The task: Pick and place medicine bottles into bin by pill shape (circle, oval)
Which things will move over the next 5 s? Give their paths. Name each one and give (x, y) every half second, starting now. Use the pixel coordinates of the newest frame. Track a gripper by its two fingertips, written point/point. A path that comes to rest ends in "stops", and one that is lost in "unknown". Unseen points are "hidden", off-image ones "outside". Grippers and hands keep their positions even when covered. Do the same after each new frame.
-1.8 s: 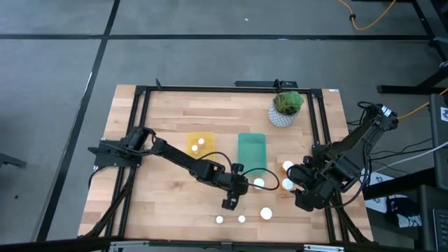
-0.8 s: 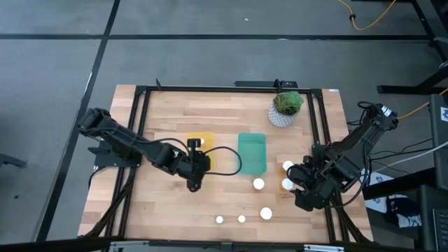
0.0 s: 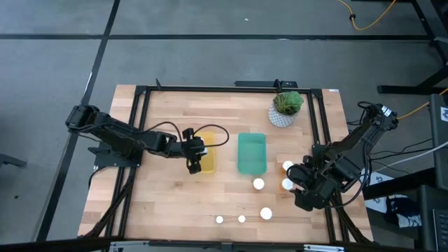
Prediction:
robot's left gripper: (206, 149)/(207, 153) (205, 150)/(206, 155) (208, 152)/(209, 156) (207, 152)/(208, 156) (207, 151)/(209, 157) (209, 148)/(210, 156) (212, 159)/(212, 167) (217, 180)/(215, 189) (212, 197)/(210, 205) (216, 210)/(213, 218) (219, 215)/(217, 223)

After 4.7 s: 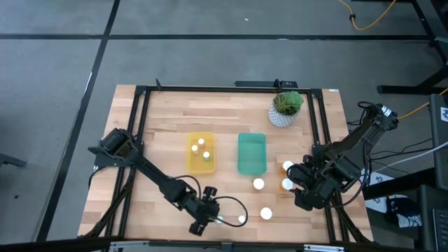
small white-capped medicine bottle: (219, 219) (219, 219) (219, 219) (220, 219) (216, 210) (203, 185) (194, 167) (195, 165) stops
robot's left gripper: (217, 212)/(214, 221) (221, 216)/(218, 224) (224, 217)/(221, 225) (225, 216)/(222, 224) (223, 211)/(221, 216) (205, 177)/(204, 183) (191, 155)/(191, 160) (199, 158)/(199, 163) stops

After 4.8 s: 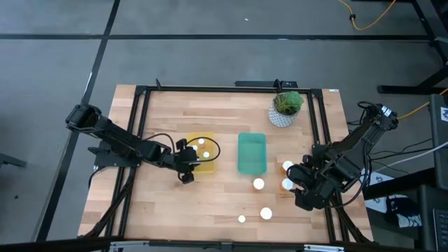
robot's left gripper: (199, 159)/(200, 164) (199, 158)/(201, 165) (207, 157)/(208, 165) (232, 194)/(230, 202) (236, 210)/(233, 217) (241, 214)/(238, 221) (245, 216)/(241, 224) (246, 217)/(242, 224) (245, 217)/(243, 222) (230, 197)/(227, 202) (214, 160)/(213, 165)

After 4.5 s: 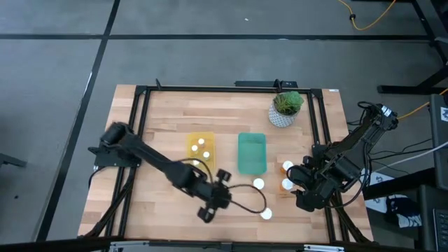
robot's left gripper: (230, 197)/(227, 202) (214, 160)/(213, 165) (209, 159)/(209, 164) (207, 160)/(207, 164) (210, 162)/(210, 166) (209, 161)/(210, 168) (215, 158)/(215, 166) (220, 156)/(220, 163) (208, 150)/(208, 158) (187, 140)/(187, 147) (184, 141)/(184, 148)

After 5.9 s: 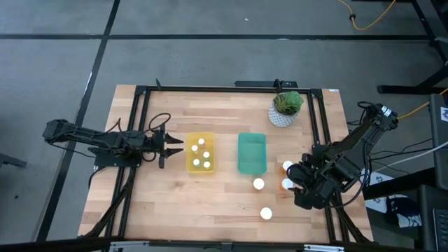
robot's right gripper: (289, 189)/(291, 176) (288, 188)/(290, 174) (285, 186)/(288, 173) (281, 192)/(283, 178) (272, 190)/(272, 177) (262, 188)/(262, 176) (256, 192)/(255, 179) (255, 192)/(254, 179) (253, 193)/(252, 183) (252, 170)/(253, 159) (252, 154)/(254, 144)

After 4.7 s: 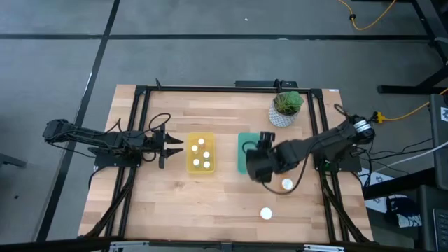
robot's right gripper: (255, 158)/(257, 148) (250, 150)/(252, 141) (245, 147)/(247, 139) (244, 146)/(248, 136) (248, 146)/(252, 135) (274, 161)/(278, 149) (296, 172)/(301, 160) (295, 179)/(301, 169) (284, 171)/(290, 161) stops

